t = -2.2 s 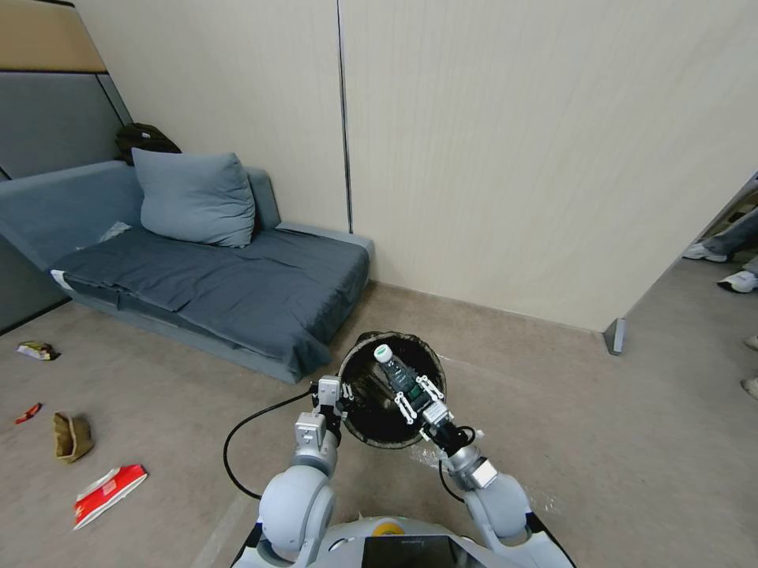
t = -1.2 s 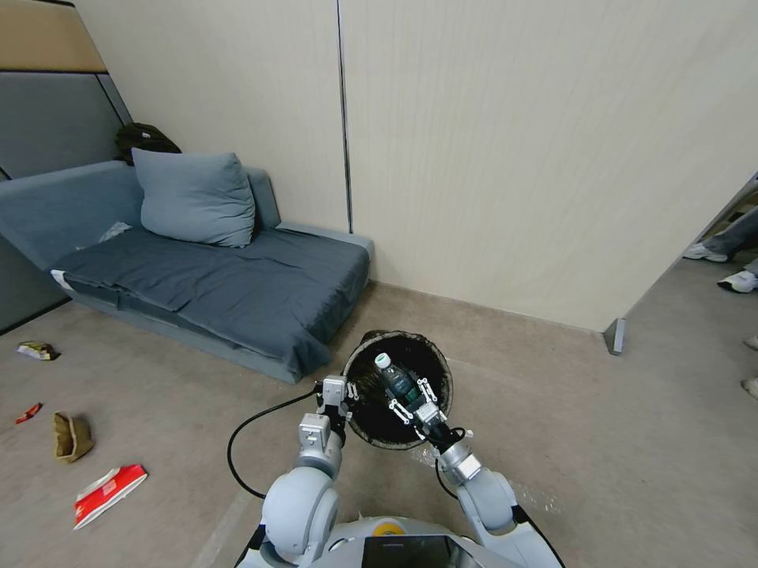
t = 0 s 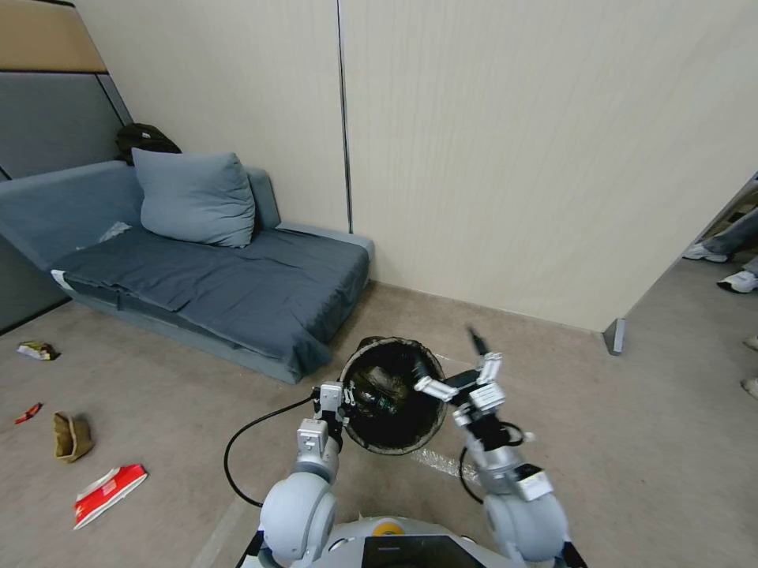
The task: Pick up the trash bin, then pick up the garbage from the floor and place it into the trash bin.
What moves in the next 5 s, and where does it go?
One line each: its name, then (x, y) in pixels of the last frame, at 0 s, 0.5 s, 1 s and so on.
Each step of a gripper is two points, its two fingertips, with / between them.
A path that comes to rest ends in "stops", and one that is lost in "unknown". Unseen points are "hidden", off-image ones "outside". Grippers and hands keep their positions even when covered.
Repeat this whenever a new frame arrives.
black round trash bin: (392, 395) (375, 389) (375, 388) (377, 389) (375, 400) (370, 404) (370, 404) (374, 404) (376, 403) stops
clear plastic bottle with green label: (375, 396) (359, 392) (359, 392) (360, 393) (358, 405) (353, 410) (353, 409) (357, 409) (360, 409) (363, 407) (366, 406)
red and white paper bag: (110, 495) (110, 495) (110, 495) (110, 495) (136, 470) (192, 422) (246, 388) (297, 364) (342, 352) (384, 351) (428, 355)
robot's left gripper: (347, 374)/(347, 374) (331, 371)/(331, 371) (330, 372)/(330, 372) (331, 373)/(331, 373) (329, 383)/(329, 383) (321, 386)/(321, 386) (323, 385)/(323, 385) (326, 384)/(326, 384) (328, 385)/(329, 385) (333, 381)/(333, 381) (334, 381)/(334, 381)
robot's right gripper: (468, 325)/(416, 344) (516, 343)/(461, 348) (512, 353)/(460, 356) (506, 349)/(455, 354) (514, 346)/(463, 348) (516, 340)/(463, 343) (518, 337)/(464, 339) stops

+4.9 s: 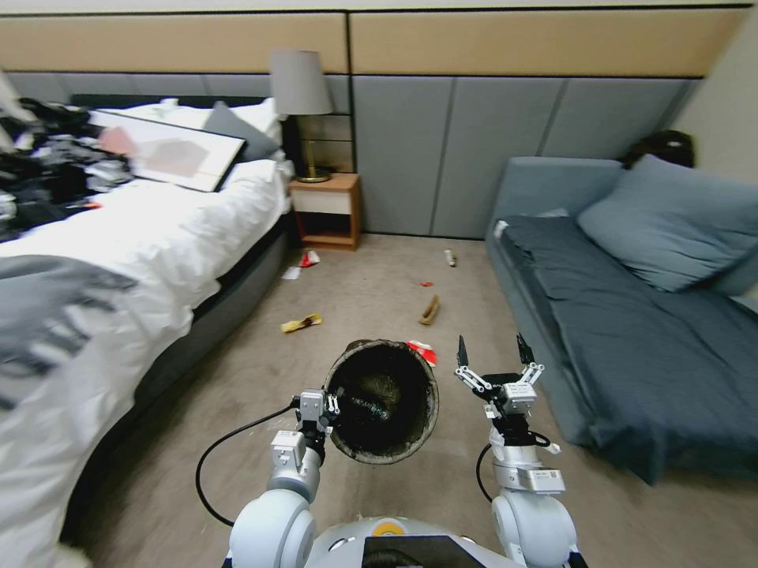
red and white paper bag: (418, 353) (465, 364) (513, 383) (513, 383) (513, 383) (513, 383) (513, 383) (514, 387) (521, 403) (528, 419) (537, 434)
robot's right gripper: (514, 334)/(459, 338) (512, 334)/(458, 339) (513, 334)/(458, 339) (517, 336)/(462, 340) (522, 336)/(466, 340) (536, 350)/(480, 351) (545, 368)/(490, 367) stops

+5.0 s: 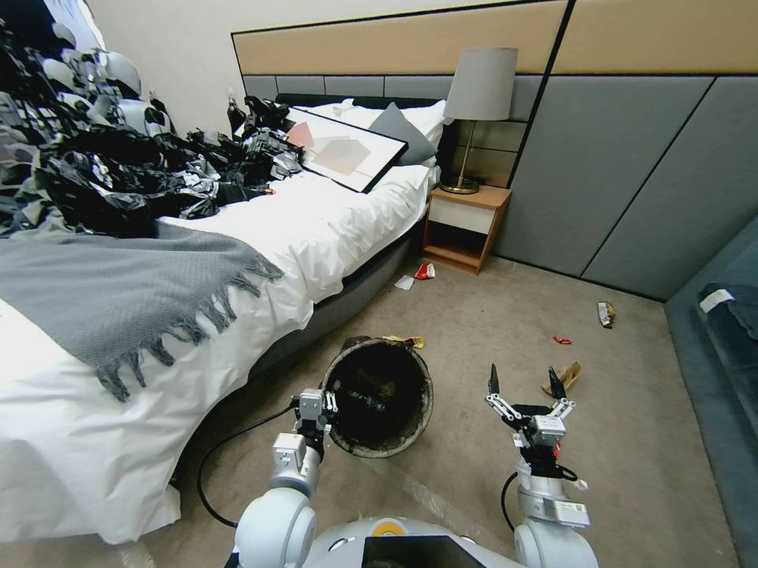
robot's right gripper: (546, 368)/(492, 367) (546, 368)/(492, 367) (546, 368)/(492, 367) (568, 357)/(516, 355) (594, 335)/(535, 332) (590, 333)/(536, 332) (561, 361)/(518, 362) (548, 386)/(512, 391) (550, 407)/(516, 414) (554, 422)/(521, 428) (556, 425)/(523, 427)

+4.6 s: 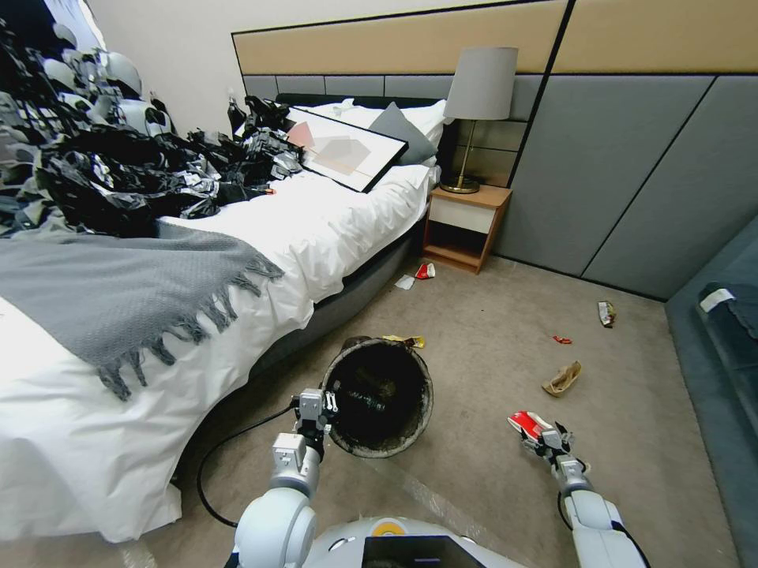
red and white paper bag: (537, 434) (535, 434) (533, 433) (532, 429) (531, 406) (530, 383) (516, 363) (446, 358) (388, 357) (378, 370) (376, 379)
robot's right gripper: (555, 423)/(522, 429) (554, 425)/(522, 426) (548, 427)/(519, 426) (537, 429)/(527, 428) (534, 429)/(534, 429) (539, 413)/(538, 413) (529, 337)/(529, 337) (456, 313)/(456, 313) (392, 352)/(392, 353) (385, 365)/(385, 365) (385, 370)/(377, 375)

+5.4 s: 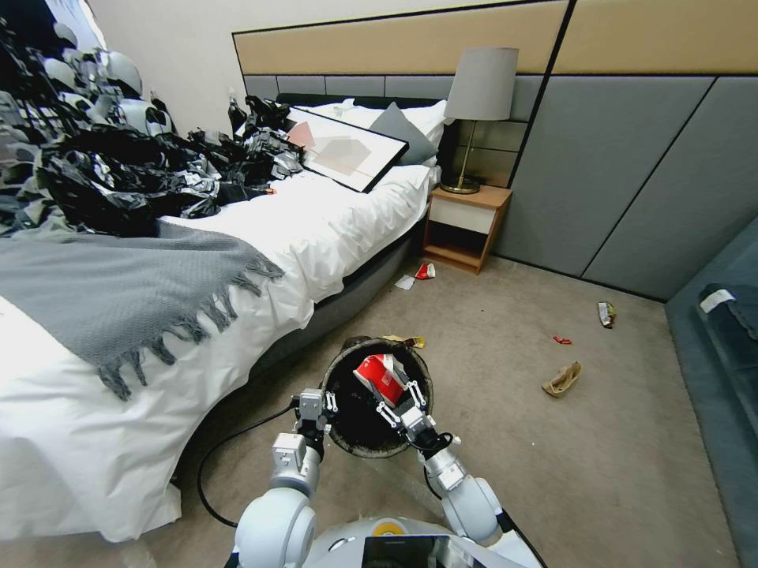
red and white paper bag: (381, 379) (367, 408) (364, 414) stops
robot's right gripper: (393, 367)/(368, 385) (404, 363)/(366, 389) (417, 359)/(377, 385) (509, 353)/(454, 358) (538, 367)/(481, 364) (544, 366)/(486, 362) (544, 365)/(487, 360) (541, 363)/(483, 359) (540, 359)/(481, 358) stops

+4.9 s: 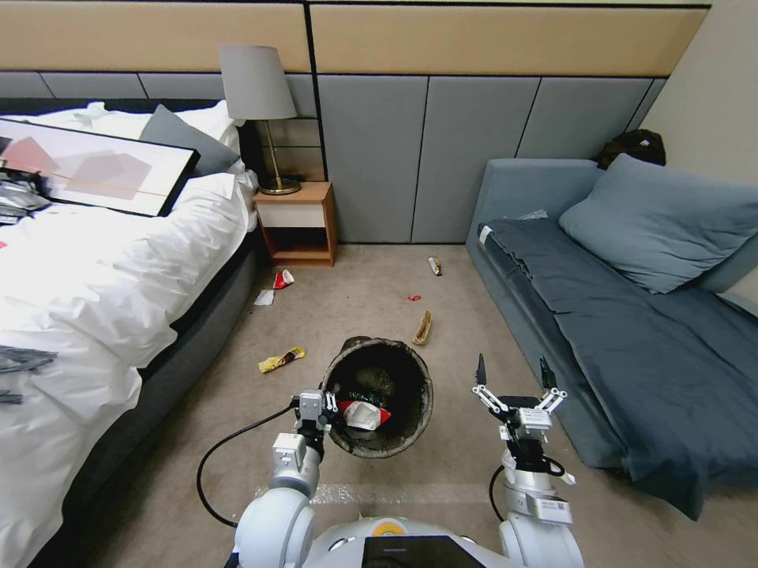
black round trash bin: (378, 396) (378, 396) (378, 396) (378, 396) (378, 396) (378, 396) (378, 396) (378, 396) (378, 396) (364, 380) (357, 374)
clear plastic bottle with green label: (362, 400) (362, 400) (362, 400) (362, 400) (362, 400) (362, 400) (362, 400) (362, 400) (362, 400) (351, 379) (350, 371)
red and white paper bag: (364, 414) (364, 414) (364, 414) (364, 414) (364, 414) (364, 414) (364, 414) (364, 414) (364, 414) (350, 394) (346, 388)
robot's left gripper: (331, 378)/(331, 378) (331, 378)/(331, 378) (331, 378)/(331, 378) (331, 378)/(331, 378) (331, 378)/(331, 378) (331, 378)/(331, 378) (331, 378)/(331, 378) (331, 378)/(331, 378) (331, 378)/(331, 378) (331, 377)/(331, 377) (311, 358)/(312, 358)
robot's right gripper: (537, 356)/(479, 356) (534, 357)/(476, 358) (534, 357)/(476, 358) (532, 358)/(475, 360) (532, 352)/(474, 355) (530, 349)/(472, 352) (511, 326)/(463, 325) (466, 342)/(431, 342) (435, 356)/(406, 358) stops

